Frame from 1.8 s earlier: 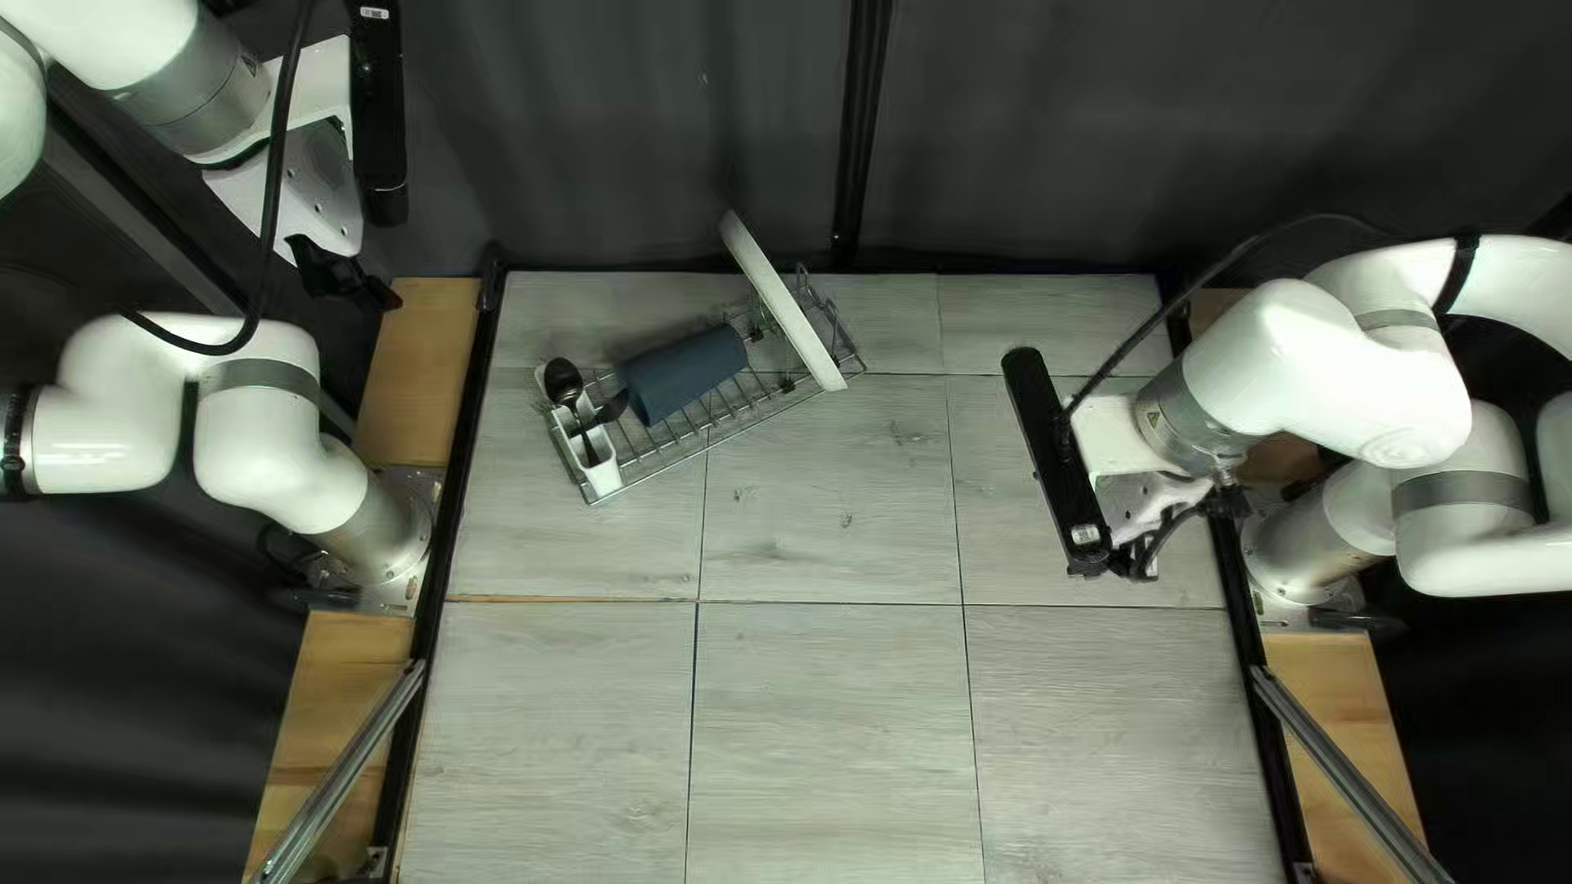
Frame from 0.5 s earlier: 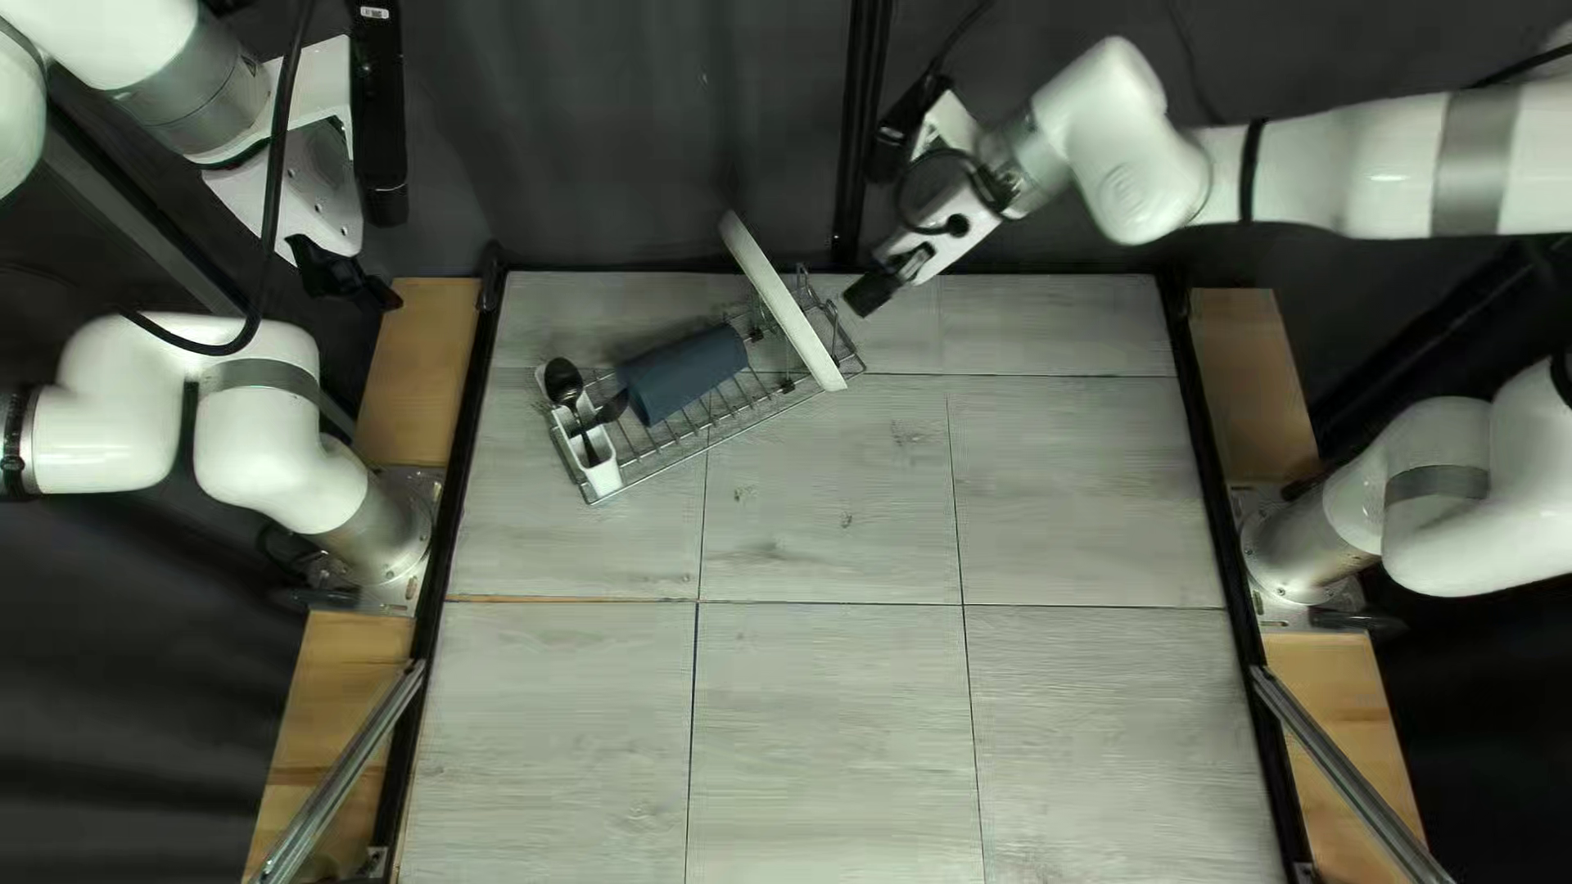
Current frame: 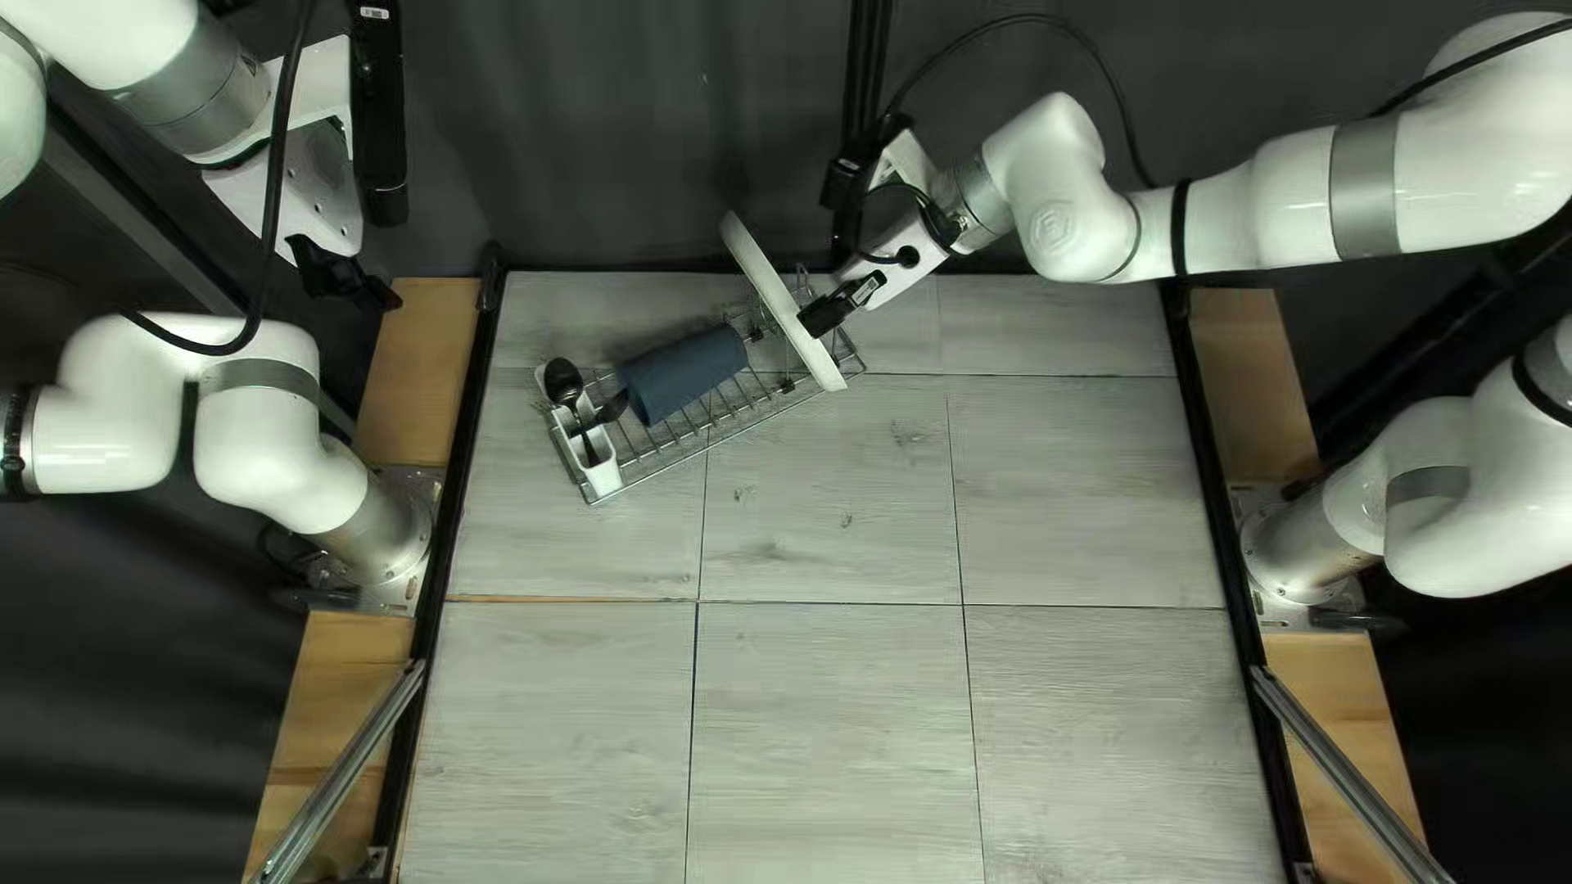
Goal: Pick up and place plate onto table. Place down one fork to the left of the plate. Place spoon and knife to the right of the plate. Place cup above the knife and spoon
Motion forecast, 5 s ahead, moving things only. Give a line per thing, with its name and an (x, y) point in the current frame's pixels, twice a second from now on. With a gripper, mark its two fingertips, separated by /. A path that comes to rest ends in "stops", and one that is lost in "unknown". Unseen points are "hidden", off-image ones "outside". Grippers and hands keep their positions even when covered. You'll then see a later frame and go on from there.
white plate: (783, 302) (783, 302) (783, 302) (783, 302) (779, 296) (818, 352) (919, 462) (927, 520) (894, 559) (861, 599) (851, 635)
robot's right gripper: (813, 325)/(841, 286) (802, 323)/(822, 284) (794, 337)/(807, 300) (791, 328)/(791, 328) (793, 329)/(793, 329) (852, 398)/(852, 398) (943, 560)/(943, 560) (950, 612)/(950, 612) (923, 657)/(923, 657) (903, 714)/(903, 714) (901, 754)/(901, 754)

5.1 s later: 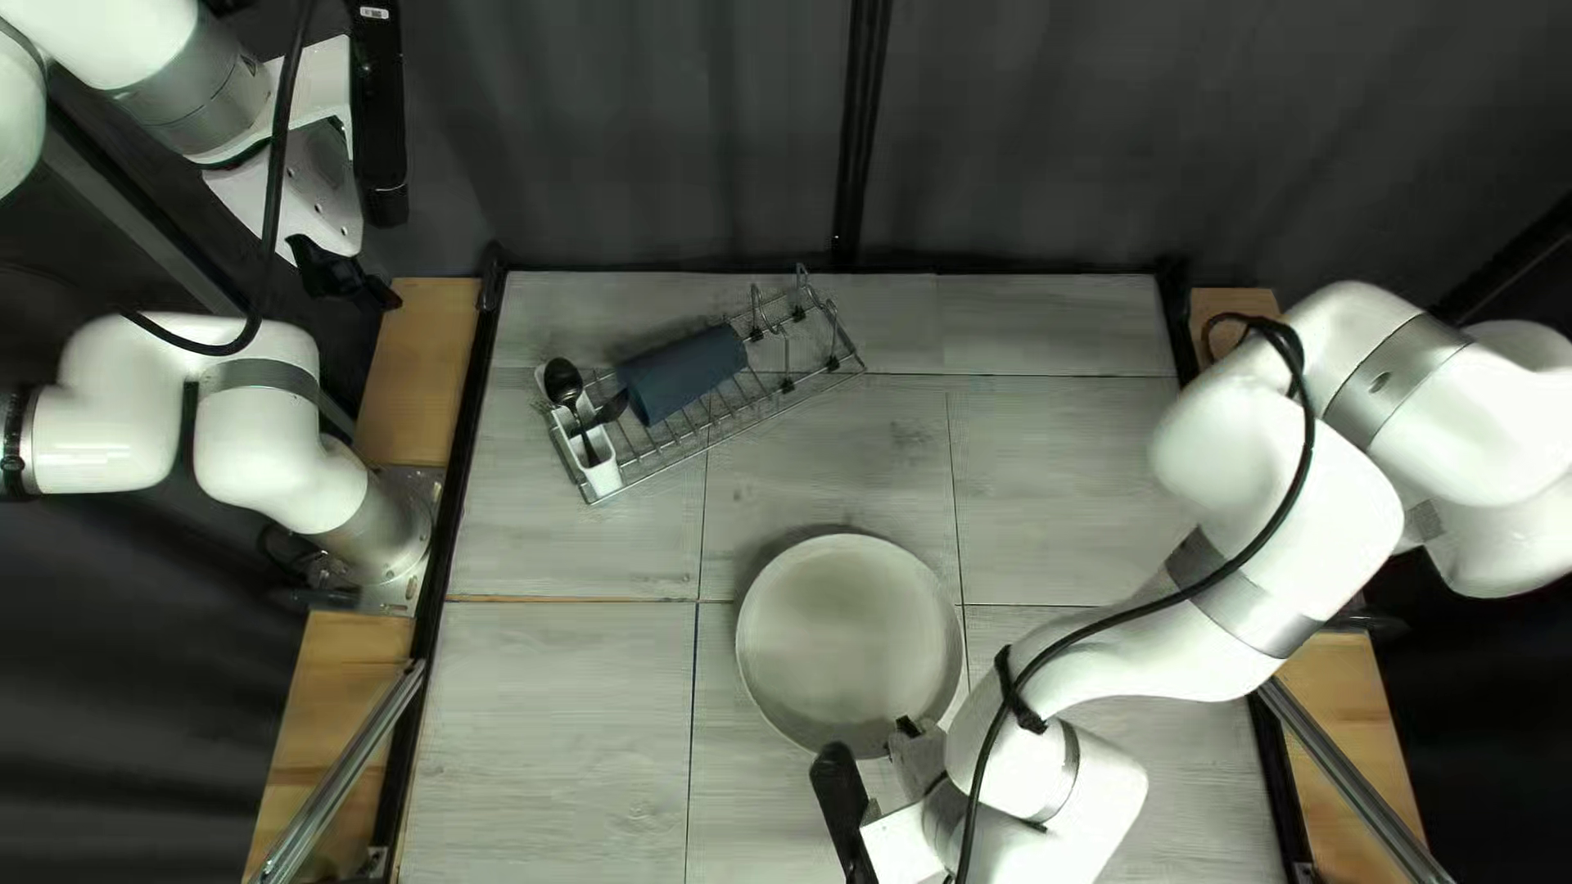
dark blue cup: (683, 373) (683, 373) (683, 373) (683, 373) (683, 373) (683, 373) (683, 373) (683, 373) (684, 376) (702, 392) (750, 432)
robot's right gripper: (899, 757)/(899, 757) (910, 799)/(878, 717) (899, 680)/(863, 594) (895, 590)/(860, 503) (884, 531)/(841, 451) (771, 391)/(723, 323) (740, 372)/(697, 311) (724, 385)/(683, 327) (716, 391)/(676, 335) (698, 359)/(698, 359) (770, 415)/(770, 415)

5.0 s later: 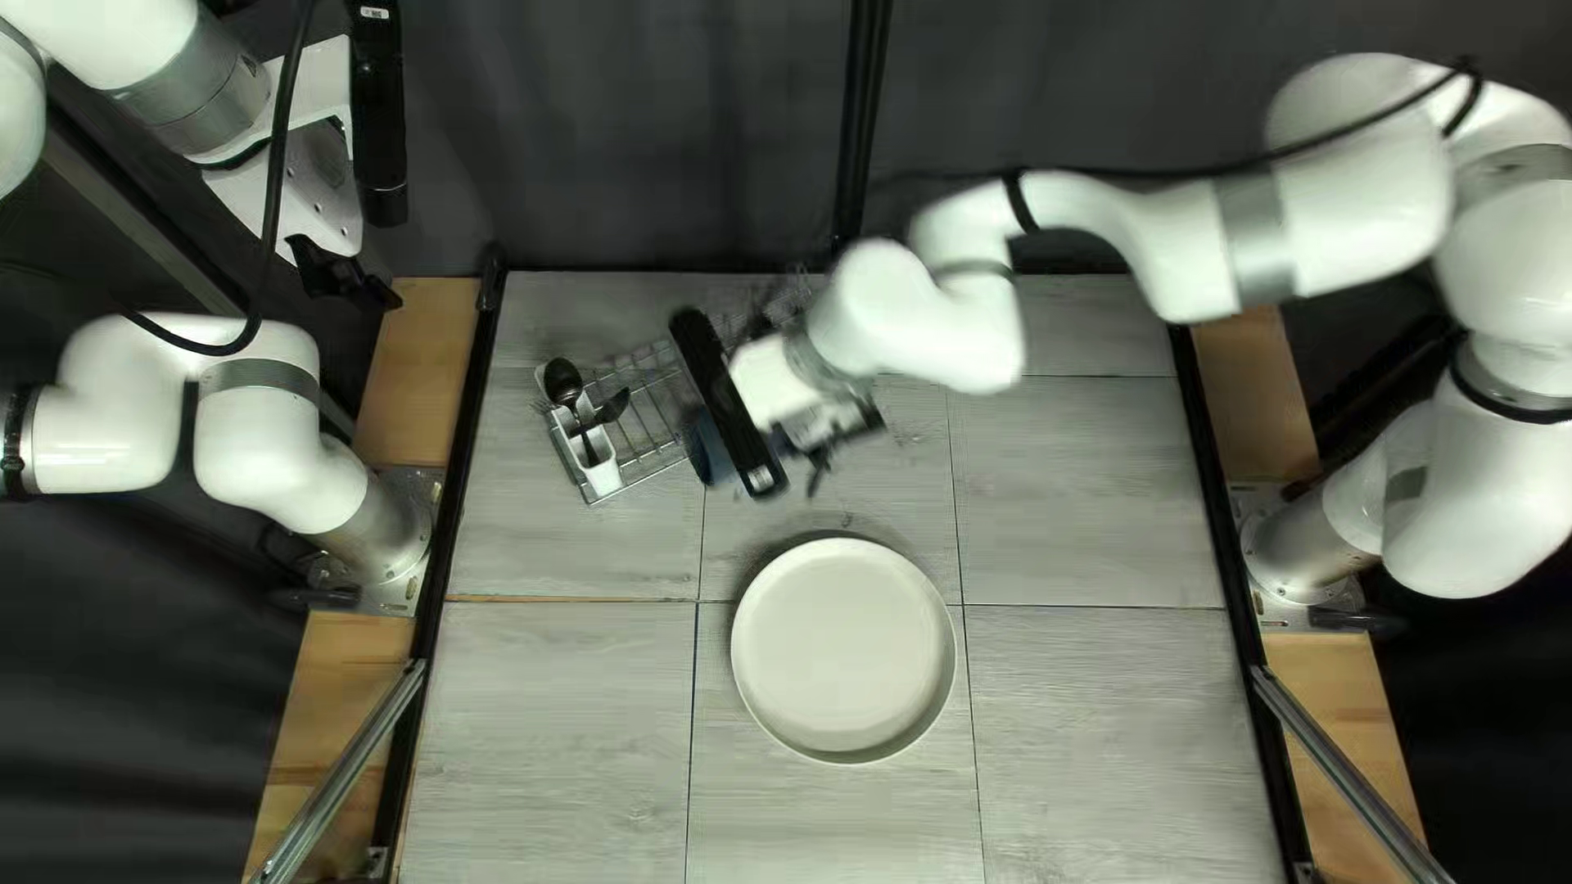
dark blue cup: (754, 435) (819, 558) (841, 642) (848, 636) (851, 613) (852, 585) (852, 589) (852, 603) stops
robot's left gripper: (377, 216)/(379, 304) (377, 216)/(379, 304) (377, 216)/(379, 304) (377, 216)/(379, 304) (377, 216)/(379, 304) (377, 216)/(379, 304) (417, 234)/(422, 325) (557, 329)/(565, 423) (680, 347)/(686, 436) (680, 345)/(685, 434) (700, 337)/(697, 425)
robot's right gripper: (776, 424)/(776, 424) (856, 577)/(856, 577) (863, 651)/(863, 651) (877, 685)/(850, 604) (948, 593)/(918, 505) (1078, 441)/(1044, 354) (1103, 413)/(1072, 324) stops

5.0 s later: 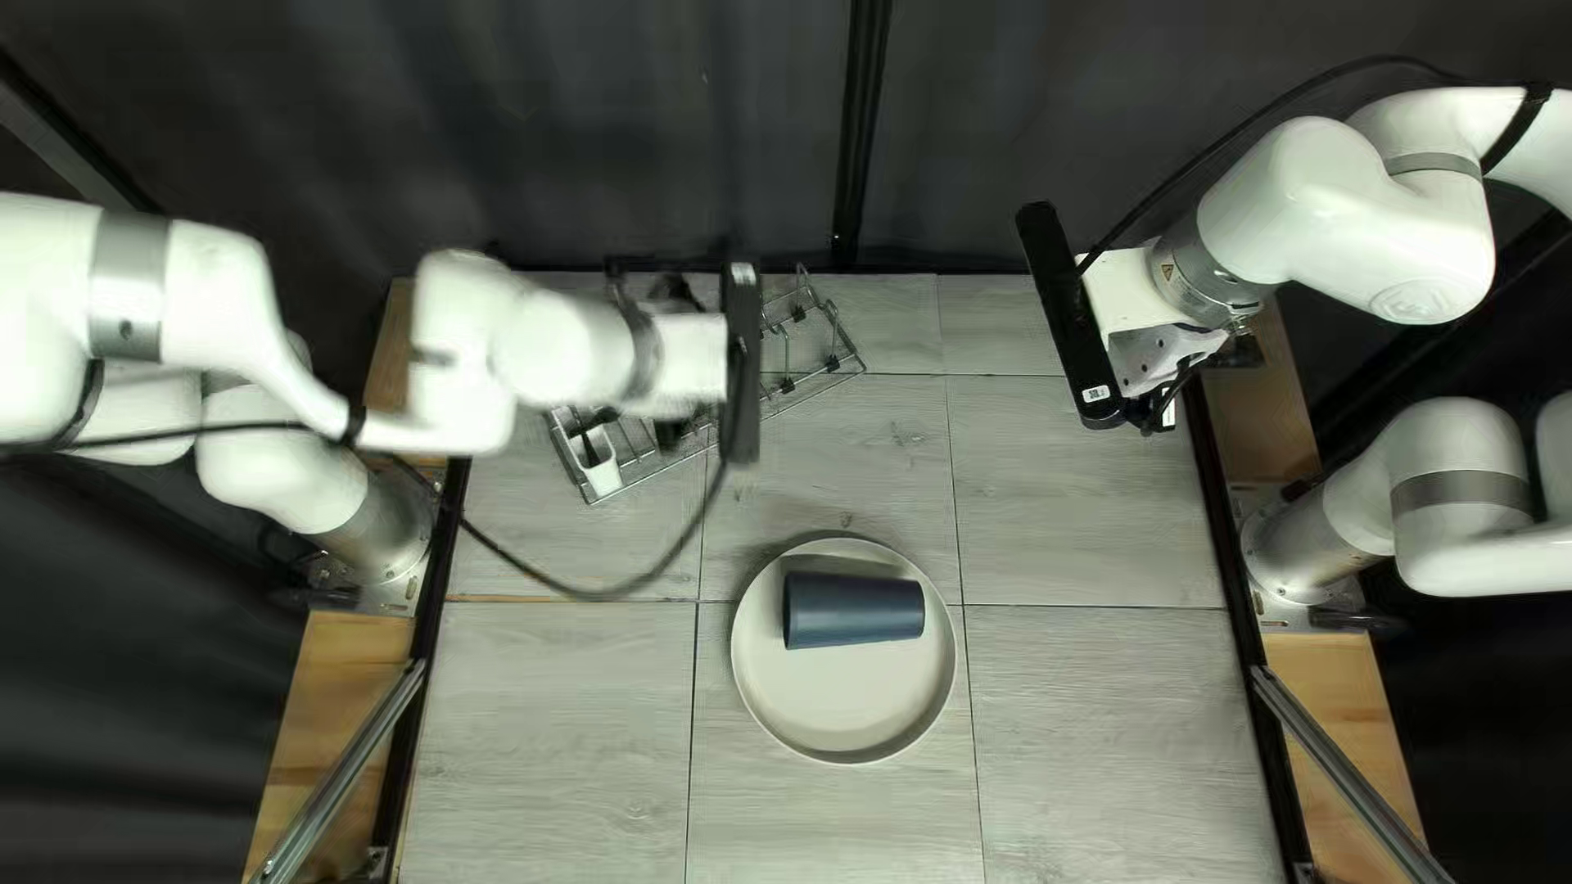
dark blue cup: (852, 609) (852, 600) (852, 594) (852, 592) (852, 594) (852, 594) (852, 594) (850, 582) (842, 549) (822, 511) (785, 487)
robot's left gripper: (699, 333)/(696, 421) (738, 503)/(741, 589) (748, 564)/(740, 644) (750, 565)/(738, 641) (755, 544)/(731, 609) (786, 542)/(756, 601) (808, 543)/(775, 599) (814, 569)/(814, 569) (816, 556)/(816, 556) (775, 484)/(775, 484) (749, 444)/(749, 444)

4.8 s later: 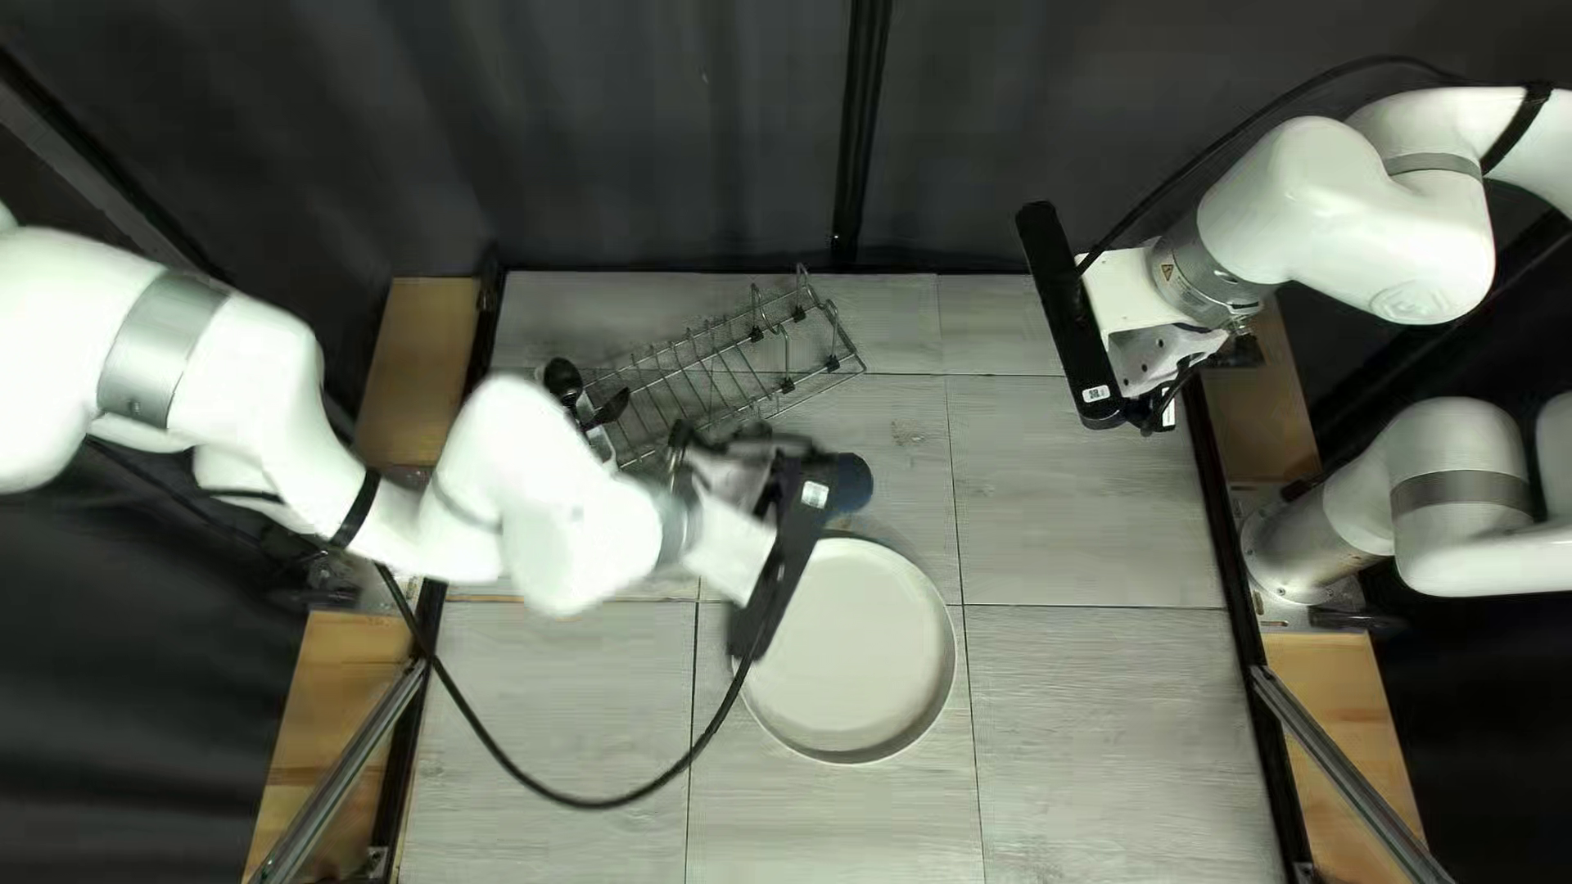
dark blue cup: (801, 489) (753, 484) (733, 489) (725, 491) (733, 492) stops
robot's left gripper: (766, 462)/(766, 462) (740, 439)/(740, 439) (724, 431)/(724, 431) (731, 452)/(731, 452) (738, 448)/(737, 450) (766, 414)/(722, 475) (709, 350)/(673, 428) (521, 281)/(504, 375) (498, 280)/(485, 373) stops
robot's right gripper: (1103, 413)/(1072, 325) (1103, 413)/(1072, 325) (1103, 413)/(1072, 325) (1103, 413)/(1072, 325) (1103, 413)/(1072, 325) (1103, 413)/(1072, 325) (1103, 413)/(1072, 325) (1103, 413)/(1072, 325) (1102, 414)/(1071, 325) (968, 474)/(921, 396) (862, 514)/(802, 448)

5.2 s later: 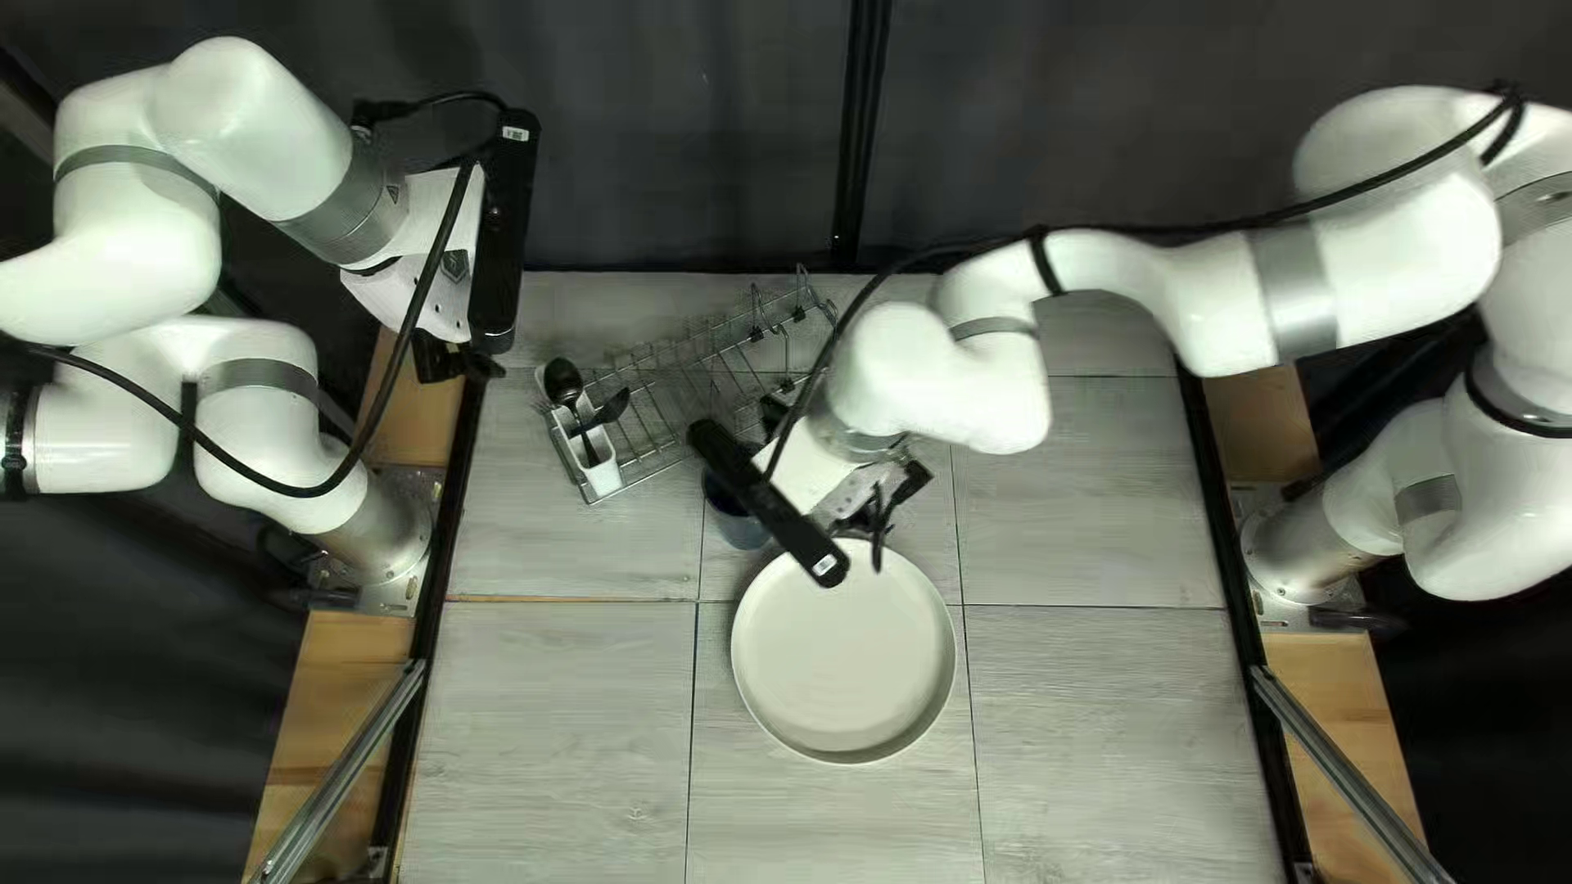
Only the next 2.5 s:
dark blue cup: (744, 494) (744, 494) (779, 476) (840, 450) (905, 454) (970, 459)
robot's right gripper: (831, 526)/(769, 463) (767, 514)/(767, 514) (775, 509)/(775, 509) (900, 470)/(900, 470) (994, 480)/(994, 480) (992, 483)/(992, 483)

